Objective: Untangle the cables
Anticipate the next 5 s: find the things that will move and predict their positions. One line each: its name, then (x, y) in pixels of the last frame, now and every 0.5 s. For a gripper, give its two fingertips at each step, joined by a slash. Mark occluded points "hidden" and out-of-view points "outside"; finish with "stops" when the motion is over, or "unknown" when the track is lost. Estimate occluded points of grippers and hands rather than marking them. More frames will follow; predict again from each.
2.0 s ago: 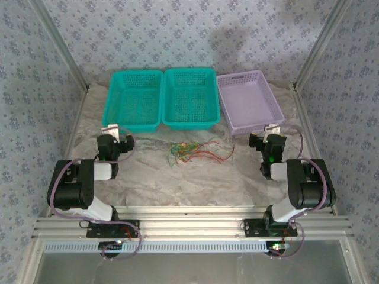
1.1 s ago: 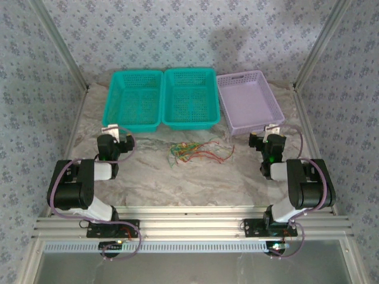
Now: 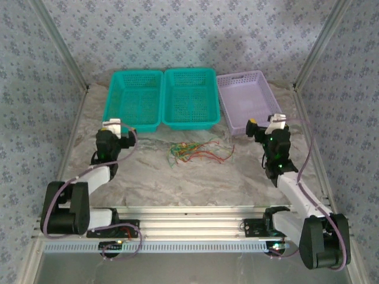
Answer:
robot's left gripper: (110, 129)/(131, 129) (116, 118)/(136, 115) (126, 126)/(145, 118) (142, 143)/(163, 139) (158, 150)/(178, 150) (170, 141)/(188, 141) (172, 143)/(187, 144) (176, 142)/(186, 143) (178, 144)/(185, 145) stops
robot's right gripper: (253, 120)/(275, 122) (248, 111)/(264, 119) (233, 123)/(249, 128) (215, 146)/(232, 146) (212, 153)/(227, 152) (210, 153)/(225, 151) (212, 150)/(228, 148) (210, 151)/(228, 148) (209, 151)/(228, 148) (205, 156)/(223, 152) (203, 157)/(222, 153)

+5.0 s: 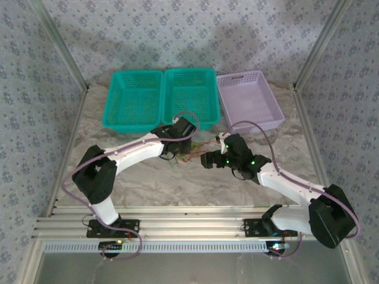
red cable: (195, 148) (195, 148) (195, 148) (195, 148) (195, 149) (193, 150) (188, 148) (183, 148) (179, 150) (177, 150) (177, 148)
red cable: (212, 154) (212, 154) (212, 154) (212, 154) (212, 154) (209, 156) (205, 157) (202, 159) stops
red cable: (205, 155) (205, 155) (205, 155) (205, 155) (205, 155) (201, 156) (197, 156) (193, 161) (191, 169) (191, 173) (191, 173)
green cable bundle: (182, 151) (182, 151) (182, 151) (182, 151) (182, 151) (180, 153) (178, 153) (174, 157) (171, 167) (174, 169) (174, 170)
yellow cable bundle: (185, 151) (185, 151) (185, 151) (185, 151) (185, 151) (184, 152) (182, 151) (178, 153) (173, 161) stops
robot's left gripper: (179, 144)/(186, 145) (181, 143)/(187, 144) (181, 144)/(185, 145) (183, 144)/(183, 144) (182, 144)/(182, 144) (180, 143)/(180, 143) (179, 138)/(179, 138) (170, 136)/(170, 136) (167, 136)/(167, 136) (169, 135)/(169, 135) (172, 131)/(172, 131)
robot's right gripper: (203, 157)/(222, 153) (202, 158)/(221, 153) (202, 158)/(220, 154) (201, 158)/(220, 154) (200, 155)/(219, 152) (198, 155)/(216, 153) (198, 154)/(216, 153) (199, 151)/(217, 152) (201, 149)/(219, 148) (183, 158)/(197, 151) (178, 163)/(193, 154)

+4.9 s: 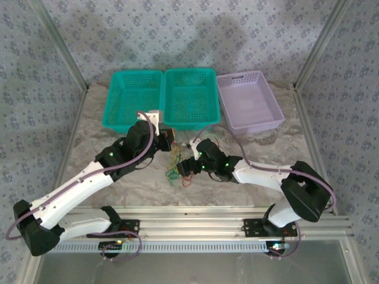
red cable: (177, 149) (176, 145) (172, 137) (165, 126) (170, 104) (175, 101) (186, 104) (189, 111) (191, 116) (191, 118) (191, 119)
red cable: (191, 173) (191, 174) (191, 173) (195, 175) (198, 176) stops
green cable bundle: (174, 170) (175, 170) (177, 167) (181, 168) (184, 168) (189, 168) (189, 164) stops
yellow cable bundle: (176, 162) (178, 163) (178, 162) (182, 163) (185, 163) (191, 162) stops
robot's left gripper: (171, 131)/(171, 131) (169, 130)/(169, 130) (161, 127)/(161, 127) (151, 115)/(151, 115) (146, 103)/(146, 103) (160, 96)/(160, 96) (180, 88)/(180, 88) (188, 100)/(188, 100) (184, 106)/(195, 106) (187, 103)/(204, 104) (177, 103)/(197, 104)
robot's right gripper: (179, 165)/(193, 157) (174, 156)/(189, 149) (178, 152)/(190, 147) (185, 157)/(198, 152) (192, 154)/(203, 151) (197, 144)/(213, 140) (202, 145)/(219, 142) (205, 152)/(222, 151) (204, 156)/(219, 155) (206, 155)/(216, 155) (206, 148)/(217, 148)

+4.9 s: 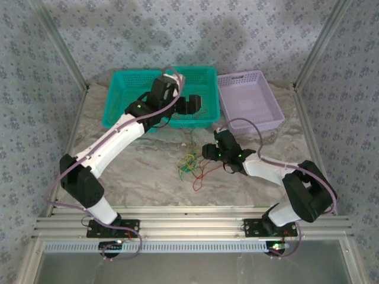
red cable: (191, 119) (191, 119) (191, 119) (191, 119) (191, 120) (190, 117) (189, 113) (188, 110) (189, 105) stops
robot's left gripper: (178, 100)/(197, 101) (173, 115)/(193, 115) (169, 113)/(186, 110) (170, 117)/(184, 114) (176, 118)/(183, 116) (182, 112)/(182, 112) (182, 106)/(182, 106) (182, 98)/(182, 98) (183, 92)/(183, 92) (181, 98)/(191, 96) (179, 90)/(197, 88)
robot's right gripper: (206, 149)/(217, 149) (204, 144)/(217, 144) (204, 141)/(221, 140) (208, 140)/(228, 138) (210, 141)/(230, 139) (211, 142)/(231, 140) (211, 142)/(231, 140) (211, 142)/(231, 140) (212, 145)/(231, 144) (206, 154)/(225, 152) (206, 157)/(221, 156)

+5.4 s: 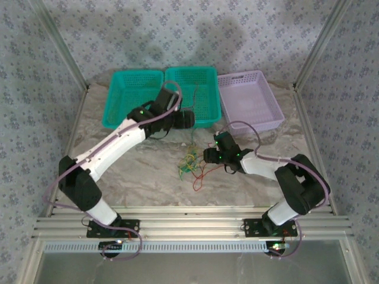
red cable: (209, 162) (209, 162) (209, 161) (211, 154) (222, 142) (221, 132) (218, 123) (215, 122) (214, 121) (210, 122) (206, 124)
red cable: (200, 176) (200, 176) (199, 175) (199, 168) (209, 155) (206, 150) (201, 148) (197, 149) (196, 147) (192, 151) (189, 154)
green cable bundle: (189, 164) (189, 164) (189, 164) (187, 164) (182, 164) (179, 165) stops
yellow cable bundle: (189, 162) (189, 162) (189, 162) (187, 161) (183, 160) stops
robot's left gripper: (173, 119)/(190, 118) (176, 156)/(191, 154) (184, 160)/(192, 158) (188, 161)/(188, 161) (179, 161)/(179, 161) (174, 161)/(174, 161) (175, 151)/(189, 151) (181, 153)/(193, 154) (184, 157)/(192, 162) (186, 157)/(195, 163) (190, 154)/(194, 157)
robot's right gripper: (207, 154)/(218, 154) (210, 152)/(213, 152) (212, 149)/(212, 149) (214, 141)/(215, 141) (230, 126)/(231, 126) (231, 110)/(231, 110) (225, 104)/(225, 104) (221, 105)/(221, 105) (220, 103)/(221, 103) (212, 104)/(212, 104) (207, 106)/(207, 106)

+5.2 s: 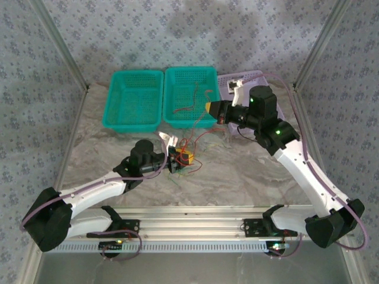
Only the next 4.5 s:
red cable: (204, 124) (214, 118) (231, 117) (234, 116) (205, 101) (195, 105) (194, 108) stops
red cable: (187, 156) (185, 148) (172, 138) (165, 144) (167, 143) (172, 140) (176, 134) (178, 106) (189, 83) (200, 88)
robot's left gripper: (190, 154)/(193, 156) (184, 156)/(184, 156) (165, 156)/(165, 156) (152, 148)/(152, 148) (158, 141)/(158, 141) (161, 139)/(161, 139) (164, 138)/(164, 138) (167, 110)/(167, 110) (180, 86)/(180, 86) (194, 95)/(194, 95)
robot's right gripper: (207, 106)/(207, 106) (230, 98)/(230, 98) (249, 98)/(249, 98) (257, 101)/(257, 102) (221, 78)/(221, 78) (200, 86)/(200, 86) (193, 92)/(201, 93) (202, 70)/(223, 72) (227, 93)/(249, 95) (239, 115)/(262, 116)

